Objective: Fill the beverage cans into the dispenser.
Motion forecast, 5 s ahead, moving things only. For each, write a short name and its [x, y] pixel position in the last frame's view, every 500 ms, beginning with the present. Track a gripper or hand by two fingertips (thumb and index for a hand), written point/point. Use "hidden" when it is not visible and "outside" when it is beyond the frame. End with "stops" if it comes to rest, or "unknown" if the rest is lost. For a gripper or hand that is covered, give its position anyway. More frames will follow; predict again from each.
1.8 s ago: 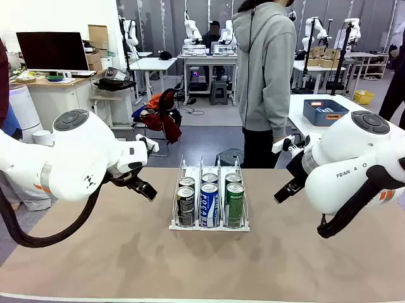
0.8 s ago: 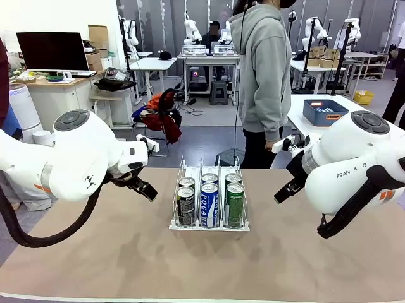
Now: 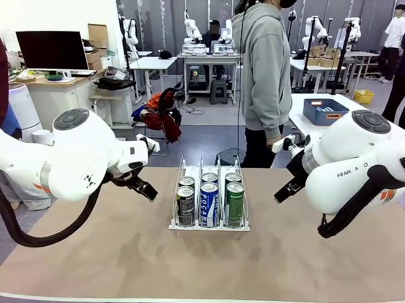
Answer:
robot's left gripper: [154, 200]/[134, 187] [143, 187]/[128, 171] [107, 147]/[98, 131] [105, 142]/[95, 126] [105, 115]/[97, 104] [103, 69]/[97, 62] [102, 70]/[95, 60] [102, 69]/[95, 60] [102, 69]/[95, 60] [103, 67]/[96, 58] [104, 50]/[98, 42]
robot's right gripper: [297, 188]/[278, 201] [284, 175]/[265, 185] [308, 128]/[293, 131] [314, 115]/[301, 116] [314, 86]/[300, 86] [327, 41]/[313, 37] [334, 32]/[320, 29] [334, 32]/[320, 29] [340, 32]/[328, 28] [357, 25]/[347, 26] [356, 26]/[347, 28]

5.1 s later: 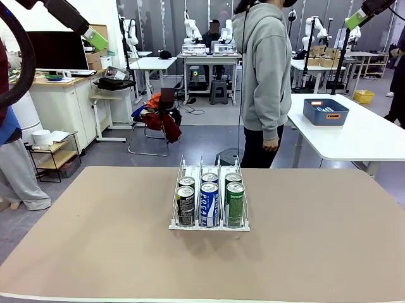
blue plastic basket: [326, 112] [326, 112] [326, 112] [326, 112] [326, 112] [326, 112] [321, 102] [317, 92] [309, 87] [304, 88] [279, 98]
hand on the left: [278, 147]/[274, 150] [278, 147]/[274, 151] [278, 147]/[274, 151] [278, 147]/[274, 151] [279, 146]/[275, 150] [332, 112]/[330, 117] [330, 102]/[327, 109] [328, 92]/[323, 100] [318, 86]/[312, 95] [302, 87]/[297, 98] [261, 94]/[258, 104]
hand on the right: outside outside outside outside outside outside outside [305, 76]/[311, 77] [304, 75]/[310, 76] [307, 75]/[313, 78] [295, 85]/[302, 89]

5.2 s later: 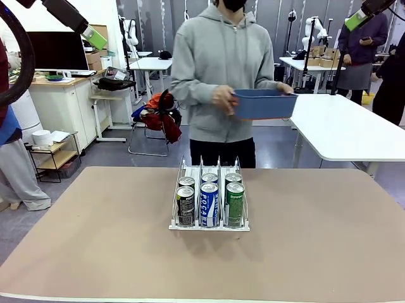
blue plastic basket: [263, 104] [231, 110] [199, 116] [202, 117] [207, 113] [207, 113] [207, 111] [209, 111] [210, 110] stops
black beverage can: hidden hidden [197, 114] [197, 116] hidden hidden hidden [193, 93] [166, 70] [144, 62] [131, 79]
hand on the left: [238, 98]/[235, 107] [202, 101]/[198, 111] [165, 105]/[161, 116] [167, 105]/[164, 117] [172, 99]/[169, 113] [186, 99]/[180, 109] [203, 97]/[198, 102] [195, 89]/[188, 95] [175, 70]/[158, 75] [158, 65]/[135, 70] [147, 80]/[121, 86]
hand on the right: [285, 92]/[293, 95] [261, 97]/[267, 104] [237, 103]/[241, 114] [238, 103]/[242, 117] [239, 99]/[245, 117] [238, 96]/[246, 115] [238, 94]/[245, 113] [240, 95]/[246, 114] [241, 95]/[249, 114] [243, 95]/[250, 114] [243, 96]/[252, 116]

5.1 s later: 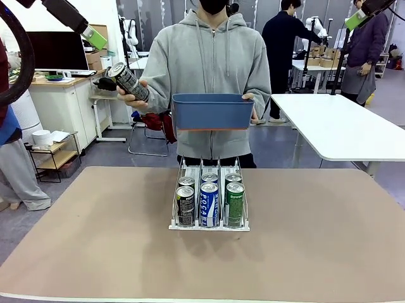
hand on the right: [243, 97]/[252, 116] [247, 97]/[255, 117] [250, 98]/[257, 119] stops
robot's left gripper: [103, 47]/[98, 40] [103, 47]/[98, 40] [103, 48]/[98, 40] [112, 54]/[102, 43] [124, 60]/[111, 47] [126, 65]/[113, 52] [128, 73]/[115, 61] [131, 73]/[116, 63] [135, 76]/[120, 67] [137, 78]/[122, 69] [136, 78]/[128, 73]

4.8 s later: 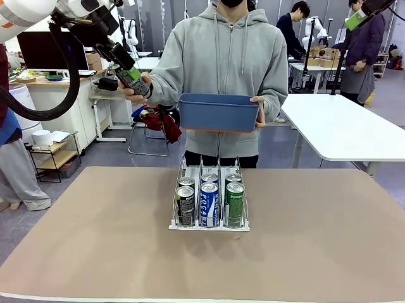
black beverage can: [132, 80] [132, 81] [132, 80] [132, 81] [132, 81] [132, 81] [132, 81] [131, 81] [132, 84] [134, 88] [136, 93]
hand on the left: [149, 78]/[119, 83] [150, 79]/[120, 84] [148, 79]/[119, 84] [149, 78]/[119, 83] [149, 79]/[120, 84] [149, 77]/[118, 85] [150, 73]/[115, 86] [150, 72]/[116, 93] [157, 76]/[131, 100] [169, 82]/[154, 105] [181, 88]/[176, 110]
robot's left gripper: [137, 78]/[128, 73] [133, 77]/[130, 75] [134, 78]/[126, 72] [135, 78]/[126, 72] [135, 78]/[126, 72] [135, 78]/[126, 72] [135, 78]/[126, 72] [135, 78]/[126, 72] [135, 78]/[126, 72] [135, 78]/[126, 72] [140, 87]/[129, 83]

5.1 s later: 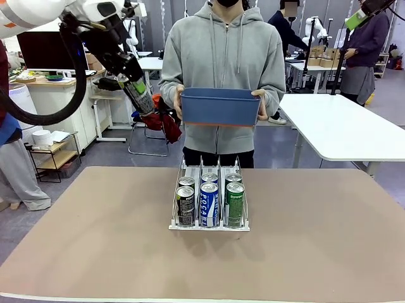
black beverage can: [136, 94] [155, 146] [156, 148] [164, 151] [176, 184] [179, 194] [180, 199] [182, 203] [182, 200] [181, 196] [183, 197]
black beverage can: [185, 206] [185, 206] [185, 206] [185, 206] [185, 206] [185, 206] [185, 206] [185, 206] [186, 200] [188, 193] [189, 191]
black beverage can: [187, 195] [187, 195] [187, 195] [187, 195] [187, 195] [187, 195] [187, 195] [187, 195] [187, 191] [189, 184] [189, 182]
robot's left gripper: [143, 93]/[132, 88] [161, 143]/[151, 134] [162, 148]/[153, 138] [170, 151]/[158, 141] [184, 183]/[171, 171] [190, 208]/[179, 193] [190, 207]/[180, 193] [189, 205]/[178, 193] [189, 201]/[179, 190] [187, 196]/[176, 186] [189, 199]/[179, 190]

